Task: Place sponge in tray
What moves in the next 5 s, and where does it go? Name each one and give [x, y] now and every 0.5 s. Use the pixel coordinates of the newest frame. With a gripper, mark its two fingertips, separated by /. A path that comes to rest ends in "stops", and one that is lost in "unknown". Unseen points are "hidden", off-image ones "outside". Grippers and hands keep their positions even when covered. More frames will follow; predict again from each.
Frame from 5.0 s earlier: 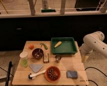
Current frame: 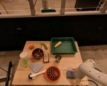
blue sponge: [72, 74] [72, 74] [72, 74] [71, 74] [71, 74] [71, 74] [70, 73] [70, 72] stops
robot's right gripper: [77, 83]/[72, 69] [76, 83]/[72, 69] [76, 83]/[72, 70] [76, 83]/[72, 70] [76, 81]/[73, 72] [75, 79]/[74, 74] [75, 76]/[74, 74] [76, 80]/[72, 70] [77, 82]/[72, 69] [76, 81]/[71, 68] [73, 80]/[69, 67]

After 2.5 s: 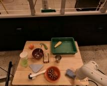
blue sponge: [71, 74] [70, 73] [70, 72] [70, 72] [70, 72] [69, 72] [70, 72] [72, 72] [71, 70] [71, 67] [70, 65]
robot's right gripper: [75, 79]/[74, 74] [75, 76]/[74, 74] [76, 80]/[72, 70] [77, 82]/[72, 69] [76, 81]/[71, 68] [73, 80]/[69, 67] [71, 76]/[70, 70] [72, 72]/[72, 71] [74, 70]/[74, 69] [72, 67]/[72, 66] [70, 64]/[70, 63]

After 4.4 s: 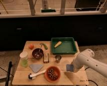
blue sponge: [71, 68] [70, 65] [69, 63] [68, 60] [67, 57] [66, 55] [65, 52] [65, 50] [65, 49] [66, 48] [66, 48]
robot's right gripper: [72, 68]/[72, 67] [70, 64]/[70, 64] [69, 61]/[69, 61] [68, 58]/[68, 58] [67, 56]/[67, 56] [66, 54]/[66, 53] [66, 52]/[65, 51] [66, 50]/[65, 49] [66, 49]/[66, 48] [67, 48]/[66, 47] [67, 48]/[66, 47]

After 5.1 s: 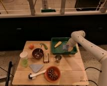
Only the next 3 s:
blue sponge: [66, 48] [67, 48] [67, 47] [66, 46] [65, 46] stops
robot's right gripper: [67, 48]/[67, 47] [67, 48]/[67, 47] [67, 47]/[67, 46] [66, 46]/[66, 46] [65, 46]/[65, 45] [65, 47]/[64, 44] [66, 49]/[63, 41]

